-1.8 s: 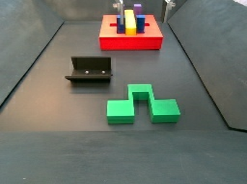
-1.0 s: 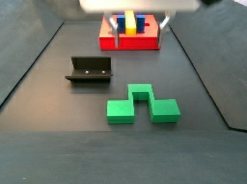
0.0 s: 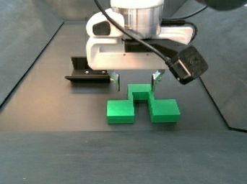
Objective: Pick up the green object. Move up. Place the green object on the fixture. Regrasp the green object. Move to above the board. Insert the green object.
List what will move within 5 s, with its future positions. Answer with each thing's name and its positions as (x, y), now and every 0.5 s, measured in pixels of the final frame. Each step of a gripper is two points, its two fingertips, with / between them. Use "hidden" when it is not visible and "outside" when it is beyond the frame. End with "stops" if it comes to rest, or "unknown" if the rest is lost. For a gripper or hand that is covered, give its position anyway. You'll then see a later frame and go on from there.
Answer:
green arch-shaped block: (142, 106) (142, 106) (142, 106) (142, 106) (142, 105) (139, 104) (140, 99) (140, 94) (140, 82) (140, 67) (128, 54)
gripper: (118, 88)/(150, 88) (122, 90)/(153, 91) (123, 95)/(153, 95) (123, 95)/(154, 95) (131, 95)/(145, 95) (129, 93)/(142, 93) (131, 92)/(144, 92) (129, 91)/(143, 91) (129, 77)/(144, 78) (128, 58)/(144, 58) (121, 42)/(137, 44)

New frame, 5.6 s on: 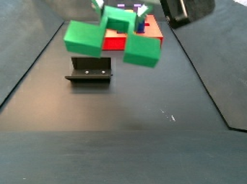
green arch-shaped block: (113, 37) (106, 28) (99, 20) (94, 21) (92, 32) (90, 46) (88, 55) (88, 58) (88, 62) (88, 64) (88, 64)
gripper: (108, 23)/(125, 27) (95, 4)/(114, 7) (89, 1)/(108, 2) outside (84, 13)/(101, 15) (82, 29)/(97, 30) (80, 40)/(93, 41) (80, 44)/(93, 45) (82, 49)/(94, 51) (74, 48)/(102, 51) (68, 39)/(98, 41)

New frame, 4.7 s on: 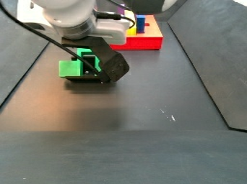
gripper: (72, 45)/(101, 48) (68, 35)/(98, 35) (70, 31)/(98, 28) (74, 29)/(100, 25) (79, 27)/(104, 24) (79, 23)/(105, 21) (83, 21)/(109, 17) (87, 23)/(112, 20) (87, 21)/(111, 18) (76, 20)/(103, 18) (68, 25)/(96, 25)

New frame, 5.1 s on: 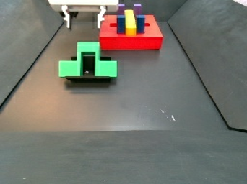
gripper: (69, 28)/(97, 28) (66, 36)/(95, 36) (69, 37)/(100, 36) (68, 36)/(98, 36) (69, 38)/(99, 38) (72, 41)/(101, 42) (75, 48)/(102, 49) (73, 50)/(101, 51) (80, 51)/(93, 51) stops

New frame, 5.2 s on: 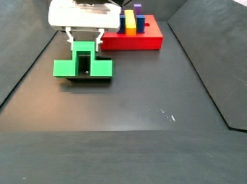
green arch-shaped block: (83, 63) hidden hidden hidden hidden hidden hidden hidden hidden (126, 2) (128, 4)
gripper: (78, 51)/(91, 51) (70, 22)/(85, 23) outside outside outside outside outside outside outside outside outside

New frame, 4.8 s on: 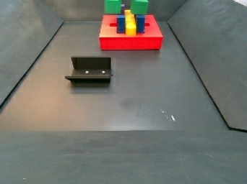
green arch-shaped block: (127, 3) (131, 5) (132, 7) (131, 8) (129, 8) (130, 9) (129, 10) (129, 10) (129, 12) stops
gripper: outside outside outside outside outside outside outside outside outside stops

